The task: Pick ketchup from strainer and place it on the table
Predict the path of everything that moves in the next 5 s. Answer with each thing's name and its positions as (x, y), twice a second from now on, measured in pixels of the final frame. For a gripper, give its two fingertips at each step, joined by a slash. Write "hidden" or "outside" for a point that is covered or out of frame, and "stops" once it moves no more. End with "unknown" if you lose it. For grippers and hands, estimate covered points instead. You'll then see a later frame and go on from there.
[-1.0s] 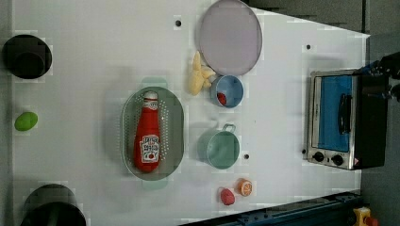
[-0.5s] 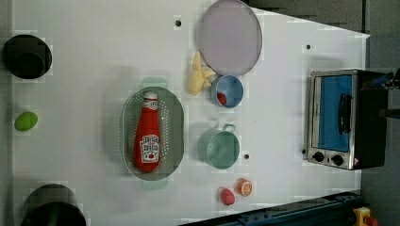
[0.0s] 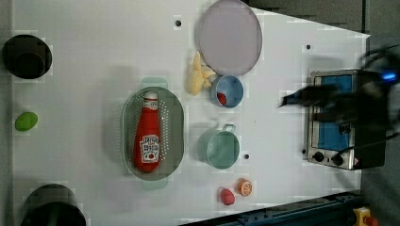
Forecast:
red ketchup bottle: (148, 136) (148, 136) (148, 136) (148, 136) (148, 136) (149, 135) (157, 127) (182, 110) (231, 70) (299, 50) (329, 82)
black robot gripper: (279, 106)/(311, 117) (182, 162)/(194, 164) (165, 161)/(179, 162) (148, 159)/(164, 160) (134, 158)/(152, 158) (134, 156)/(149, 156) (142, 151)/(157, 152) (162, 137)/(177, 139) (209, 96)/(223, 99) (281, 68)/(296, 70) (315, 93)/(328, 93)

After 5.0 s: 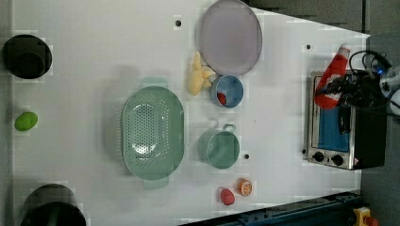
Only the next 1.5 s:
red ketchup bottle: (332, 81) (296, 97) (266, 100) (266, 102)
black robot gripper: (317, 91)/(331, 91) (282, 108)/(296, 108) (260, 109)/(275, 109) (285, 88)/(306, 98)

